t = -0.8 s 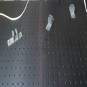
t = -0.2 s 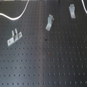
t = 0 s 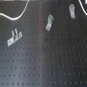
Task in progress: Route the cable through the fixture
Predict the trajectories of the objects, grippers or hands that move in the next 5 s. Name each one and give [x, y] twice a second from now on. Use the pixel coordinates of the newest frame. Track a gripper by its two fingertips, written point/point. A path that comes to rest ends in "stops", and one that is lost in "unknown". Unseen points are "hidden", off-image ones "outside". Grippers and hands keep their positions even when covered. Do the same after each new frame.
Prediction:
white cable: [82, 7] [80, 6] [80, 3] [78, 2] [75, 4] [74, 4] [73, 5] stops
robot gripper: outside outside outside outside [68, 7]/[69, 6] [67, 11]/[69, 9] [66, 11]/[68, 10] [66, 11]/[67, 10] [66, 11]/[67, 10] [66, 11]/[67, 10] [66, 11]/[68, 10]

